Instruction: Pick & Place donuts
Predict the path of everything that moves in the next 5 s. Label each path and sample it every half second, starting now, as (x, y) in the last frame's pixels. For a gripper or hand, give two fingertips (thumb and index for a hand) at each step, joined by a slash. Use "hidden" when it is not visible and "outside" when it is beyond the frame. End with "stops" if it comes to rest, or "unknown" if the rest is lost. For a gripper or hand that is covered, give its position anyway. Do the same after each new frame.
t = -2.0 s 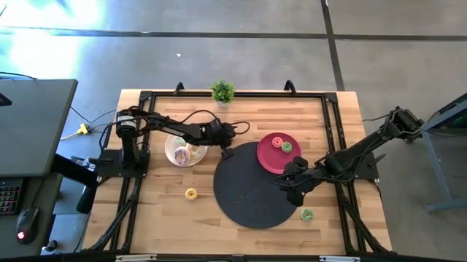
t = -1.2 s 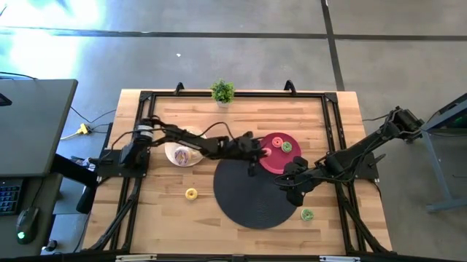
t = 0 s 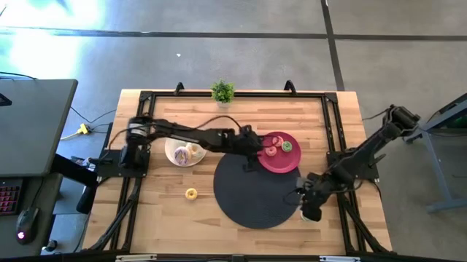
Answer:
green donut: (307, 215) (307, 215) hidden (269, 189) hidden hidden (265, 161) (265, 160) (264, 159) (264, 159) hidden
yellow donut: (191, 194) (191, 194) (191, 194) (191, 194) (191, 194) (191, 194) (191, 194) (191, 194) (191, 194) (192, 194) (206, 188)
robot's left gripper: (260, 145)/(261, 154) (220, 134)/(222, 144) (187, 141)/(189, 151) (182, 160)/(185, 168) (186, 167)/(188, 175) (186, 167)/(188, 175) (186, 167)/(189, 175) (186, 167)/(189, 175) (187, 174)/(188, 183) (194, 183)/(194, 192) (197, 190)/(197, 191)
robot's right gripper: (301, 209)/(302, 201) (306, 217)/(308, 209) (305, 218)/(306, 214) (270, 192)/(270, 192) (274, 157)/(274, 157) (271, 159)/(272, 159) (264, 161)/(265, 160) (264, 162)/(267, 156) (258, 166)/(261, 160) (256, 170)/(258, 163) (255, 169)/(258, 162)

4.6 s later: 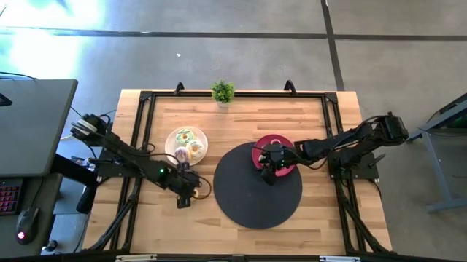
yellow donut: (193, 194) (209, 187) (225, 180) (233, 177) (240, 176) (240, 180) (241, 181) (242, 182) (242, 182) (246, 173) (258, 164)
robot's left gripper: (195, 184)/(195, 193) (201, 192)/(201, 193) (228, 179)/(228, 179) (236, 172)/(236, 172) (243, 173)/(243, 173) (243, 174)/(243, 174) (243, 177)/(243, 177) (244, 177)/(244, 177) (244, 176)/(244, 177) (245, 167)/(245, 172) (241, 167)/(242, 173)
robot's right gripper: (256, 170)/(258, 163) (254, 170)/(256, 162) (251, 186)/(247, 177) (250, 186)/(247, 177) (250, 188)/(246, 180) (248, 187)/(246, 181) (247, 186)/(245, 179) (246, 185)/(245, 179) (246, 184)/(245, 181) (246, 184)/(246, 184) (260, 162)/(260, 162)

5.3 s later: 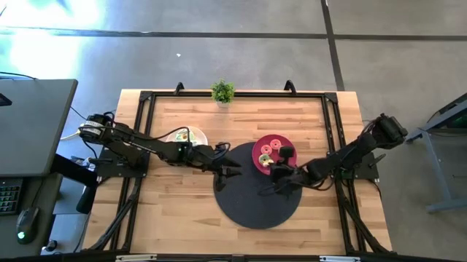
yellow donut: (269, 164) (278, 165) (277, 167) stops
robot's left gripper: (241, 166)/(241, 173) (241, 166)/(241, 173) (241, 168)/(241, 175) (229, 168)/(229, 174) (187, 155)/(186, 162) (168, 140)/(168, 147) (179, 144)/(178, 152) (184, 152)/(183, 159) stops
robot's right gripper: (268, 165)/(268, 164) (277, 165)/(277, 164) (276, 165)/(277, 160) (269, 179)/(270, 169) (272, 171)/(271, 160) (285, 166)/(286, 155) (300, 161)/(299, 151) (300, 161)/(299, 151) (298, 161)/(297, 151) stops

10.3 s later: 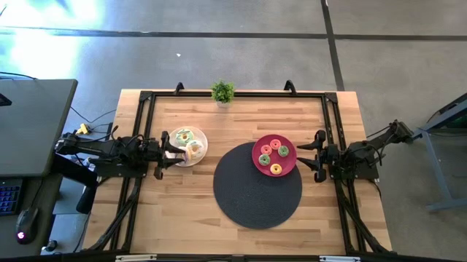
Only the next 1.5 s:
human hand: outside (23, 220)/(37, 227) (25, 211)/(38, 219) (28, 211)/(39, 219)

